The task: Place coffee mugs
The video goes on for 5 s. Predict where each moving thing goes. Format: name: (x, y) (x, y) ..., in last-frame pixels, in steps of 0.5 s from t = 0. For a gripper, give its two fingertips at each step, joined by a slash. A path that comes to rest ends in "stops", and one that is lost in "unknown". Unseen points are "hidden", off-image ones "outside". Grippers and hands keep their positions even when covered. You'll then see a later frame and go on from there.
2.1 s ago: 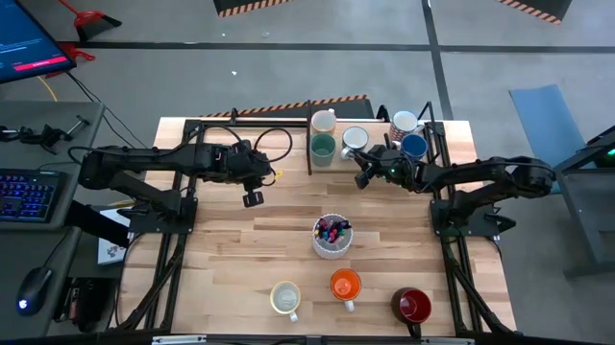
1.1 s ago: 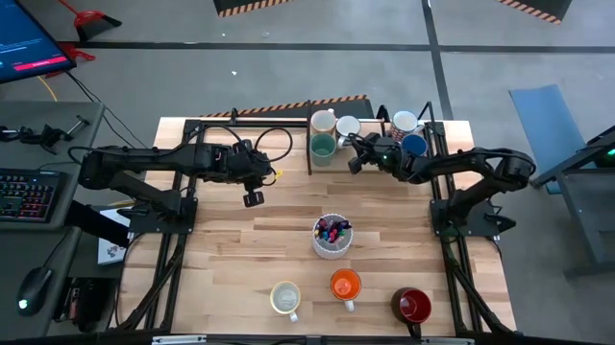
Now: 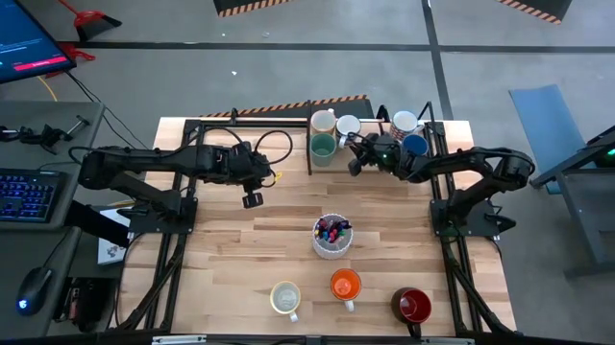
robot's left gripper: (263, 173)/(264, 179) (262, 173)/(264, 179) (262, 173)/(264, 179) (262, 173)/(264, 179) (263, 173)/(264, 179) (272, 196)/(273, 202) (286, 221)/(285, 227) (291, 225)/(291, 231) (297, 234)/(296, 241) (297, 238)/(296, 244) (298, 251)/(298, 258)
robot's right gripper: (350, 146)/(352, 144) (353, 138)/(356, 136) (346, 146)/(348, 145) (366, 171)/(368, 168) (387, 223)/(387, 220) (392, 245)/(392, 241) (379, 247)/(379, 243) (374, 251)/(373, 248) (372, 258)/(371, 254) (369, 257)/(369, 252) (368, 248)/(369, 244)

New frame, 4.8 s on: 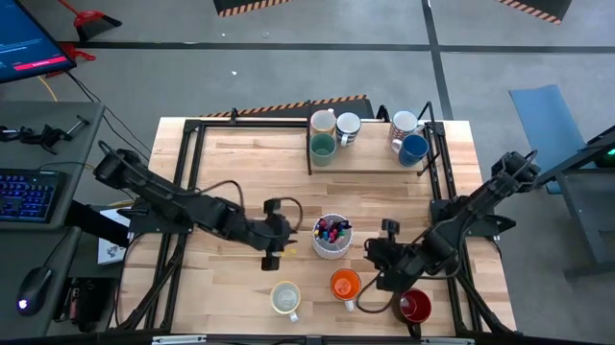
yellow and white mug: (285, 299) (285, 299) (285, 299) (285, 299) (284, 298) (283, 297) (286, 257) (294, 211) (312, 200) (330, 190) (343, 184)
robot's left gripper: (297, 234)/(297, 241) (294, 280)/(293, 287) (290, 283)/(289, 289) (287, 281)/(286, 287) (288, 283)/(287, 289) (289, 285)/(289, 286) (289, 243)/(289, 244) (290, 190)/(290, 191) (303, 164)/(303, 164) (325, 166)/(325, 166) (342, 177)/(342, 177)
robot's right gripper: (365, 257)/(365, 252) (373, 245)/(374, 241) (371, 246)/(372, 242) (371, 247)/(372, 243) (372, 248)/(373, 244) (373, 247)/(374, 243) (374, 230)/(376, 226) (373, 226)/(375, 222) (377, 226)/(379, 223) (383, 225)/(385, 222) (388, 227)/(390, 223)

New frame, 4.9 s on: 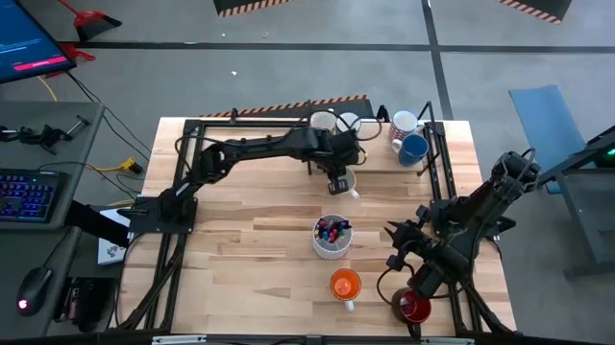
robot's left gripper: (342, 172)/(342, 172) (341, 180)/(341, 180) (340, 181)/(341, 182) (348, 180)/(348, 185) (350, 172)/(351, 177) (326, 190)/(326, 196) (303, 240)/(302, 246) (294, 256)/(292, 264) (260, 225)/(260, 232) (252, 227)/(252, 234) (252, 227)/(252, 234)
robot's right gripper: (385, 226)/(387, 223) (392, 223)/(394, 220) (391, 223)/(394, 219) (392, 224)/(394, 220) (391, 224)/(394, 221) (395, 224)/(397, 221) (391, 239)/(392, 235) (369, 252)/(370, 248) (358, 262)/(358, 257) (348, 272)/(348, 268) (348, 274)/(348, 270)

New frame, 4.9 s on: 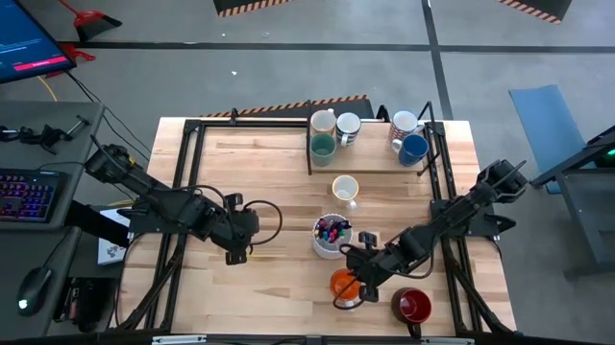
orange and white mug: (345, 287) (347, 288) (351, 283) (360, 257) (368, 220) (374, 169) (374, 144) (372, 136) (375, 132) stops
robot's right gripper: (348, 274)/(348, 269) (344, 277)/(344, 273) (344, 275)/(344, 274) (354, 266)/(354, 266) (369, 205)/(369, 205) (386, 149)/(386, 149) (378, 130)/(378, 130) (378, 126)/(378, 126) (381, 121)/(381, 121) stops

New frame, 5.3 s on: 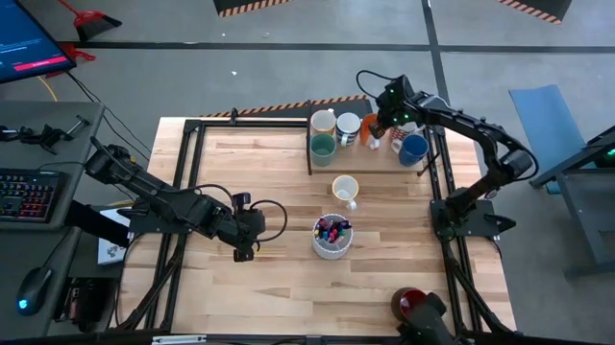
robot's right gripper: (376, 120)/(377, 120) (378, 118)/(381, 116) (380, 112)/(383, 110) (383, 165)/(385, 161) (398, 225)/(400, 221) (412, 273)/(413, 268) (415, 293)/(416, 288) (416, 290)/(418, 285) (418, 293)/(419, 288) (413, 295)/(414, 290) (411, 286)/(411, 286)

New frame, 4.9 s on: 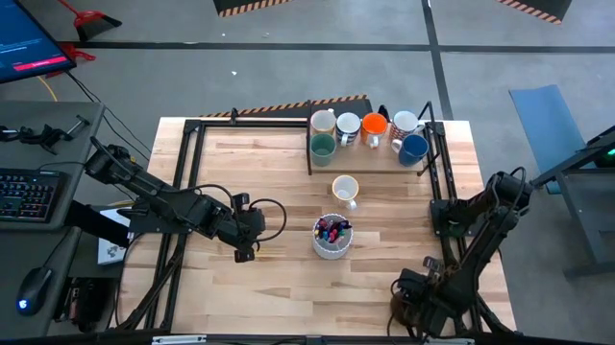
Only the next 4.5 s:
dark mug with red interior: (410, 309) (400, 257) (394, 200) (385, 174) (381, 166) (381, 162) (381, 158) (381, 157) stops
robot's right gripper: (412, 291)/(413, 290) (406, 243)/(406, 243) (402, 186)/(402, 186) (392, 158)/(392, 158) (387, 151)/(387, 151) (387, 146)/(387, 146) (389, 144)/(389, 144) (389, 143)/(389, 143) (389, 143)/(390, 142) (391, 143)/(394, 139)

